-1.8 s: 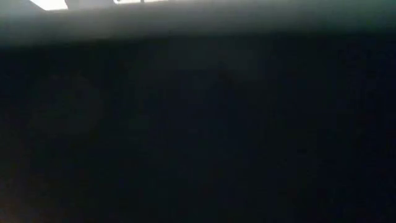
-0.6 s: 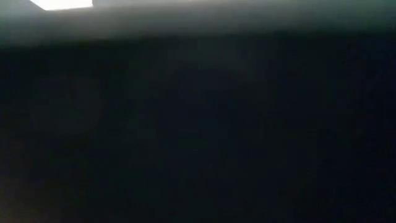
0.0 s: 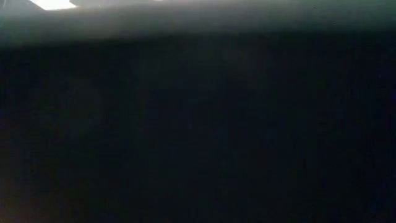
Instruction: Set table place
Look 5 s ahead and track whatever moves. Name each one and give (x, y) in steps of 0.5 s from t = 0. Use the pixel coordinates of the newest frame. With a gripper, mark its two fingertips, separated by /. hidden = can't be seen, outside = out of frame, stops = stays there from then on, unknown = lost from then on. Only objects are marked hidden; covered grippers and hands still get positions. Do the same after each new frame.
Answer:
teal shallow bowl: (204, 118) (204, 118) (204, 121) (206, 143) (207, 157) (207, 157) (207, 157) (207, 155) (220, 160) (228, 164) (228, 164)
light blue cloth napkin: hidden hidden hidden hidden hidden hidden hidden hidden (183, 116) (182, 112) (204, 120)
left gripper: outside outside outside (176, 141)/(171, 140) (170, 129)/(165, 128) (160, 123)/(156, 123) (155, 113)/(151, 113) (152, 106)/(149, 106) (153, 103)/(149, 105) (151, 98)/(148, 100) (143, 91)/(140, 94)
right gripper: outside outside outside (265, 123)/(269, 124) (264, 120)/(268, 121) (270, 126)/(274, 127) (272, 133)/(275, 134) (265, 139)/(269, 140) (259, 140)/(263, 142) (242, 122)/(245, 124) (243, 108)/(246, 110)

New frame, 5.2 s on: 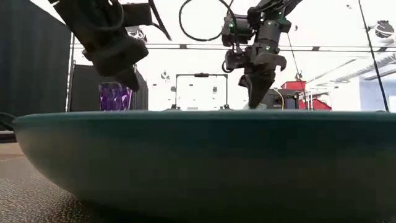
teal shallow bowl: (228, 164) (228, 164) (228, 164) (228, 164) (230, 157) (239, 122) (236, 118) (234, 164) stops
light blue cloth napkin: (220, 126) (220, 125) (220, 125) (220, 125) (220, 125) hidden hidden (210, 113) (199, 109) (189, 92) (194, 96)
left gripper: (139, 89)/(136, 91) (187, 102)/(184, 104) (198, 108)/(188, 111) (209, 111)/(193, 116) (206, 121)/(191, 126) (200, 132)/(193, 135) (197, 112)/(194, 115) (190, 91)/(187, 94) (182, 83)/(179, 86) (179, 46)/(176, 48) (167, 61)/(164, 63)
right gripper: (251, 107)/(254, 108) (245, 106)/(249, 107) (248, 107)/(252, 108) (248, 107)/(252, 108) (248, 107)/(252, 108) (249, 107)/(252, 108) (254, 108)/(258, 109) (251, 107)/(255, 109) (231, 95)/(234, 96) (221, 65)/(223, 67) (225, 68)/(228, 70)

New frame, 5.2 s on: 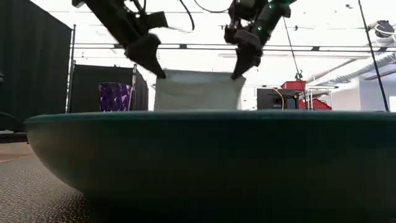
light blue cloth napkin: (198, 103) (200, 107) (200, 114) (199, 120) (199, 123) (199, 124) (200, 125) (200, 126) hidden hidden hidden
left gripper: (166, 76)/(163, 79) (157, 84)/(154, 87) (161, 97)/(158, 100) (166, 108)/(163, 111) (170, 111)/(166, 114) (173, 112)/(170, 114) (177, 111)/(173, 114) (180, 111)/(176, 113) (184, 115)/(179, 117) (189, 122)/(184, 124) (193, 130)/(188, 131)
right gripper: (231, 77)/(235, 80) (243, 87)/(247, 90) (235, 99)/(238, 101) (232, 109)/(235, 111) (237, 114)/(241, 116) (243, 117)/(247, 118) (247, 118)/(252, 120) (250, 120)/(256, 121) stops

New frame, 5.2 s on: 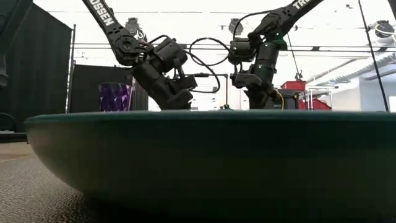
left gripper: (195, 133)/(189, 134) (194, 127)/(189, 129) (194, 121)/(189, 124) (191, 133)/(186, 134) (198, 131)/(195, 132) (201, 122)/(198, 124) (199, 112)/(196, 114) (195, 98)/(193, 100) (192, 95)/(189, 97) stops
right gripper: (251, 121)/(257, 123) (251, 121)/(257, 123) (251, 121)/(257, 123) (248, 123)/(254, 125) (242, 122)/(248, 123) (245, 125)/(251, 126) (239, 137)/(247, 138) (223, 118)/(232, 119) (234, 131)/(246, 132) (237, 120)/(254, 120) (231, 118)/(244, 118)

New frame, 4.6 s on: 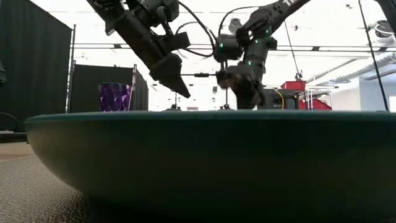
left gripper: (190, 96)/(187, 98) (190, 97)/(187, 99) (190, 97)/(187, 99) (188, 98)/(186, 100) (194, 103)/(192, 105) (197, 133)/(193, 135) (171, 141)/(166, 142) (159, 128)/(154, 129) (177, 119)/(171, 121) (181, 125)/(171, 127) (186, 133)/(172, 133)
right gripper: (236, 116)/(255, 116) (229, 119)/(241, 118) (219, 135)/(234, 135) (198, 127)/(221, 126) (218, 90)/(251, 88) (241, 55)/(275, 57) (246, 55)/(279, 56) stops

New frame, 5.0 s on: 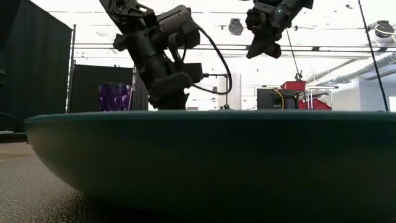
left gripper: (186, 133)/(172, 134) (182, 138)/(175, 138) (183, 131)/(179, 132) (188, 116)/(185, 118) (189, 109)/(185, 111) (189, 107)/(186, 109) (191, 102)/(188, 105) (188, 102)/(185, 105) (184, 105)/(181, 107) stops
right gripper: (247, 58)/(278, 58) (247, 58)/(278, 58) (247, 58)/(278, 58) (235, 74)/(264, 73) (210, 101)/(228, 100) (195, 106)/(203, 108) (189, 111)/(199, 114) (187, 112)/(197, 114) (186, 108)/(191, 110) (184, 105)/(189, 108) (185, 113)/(198, 116)

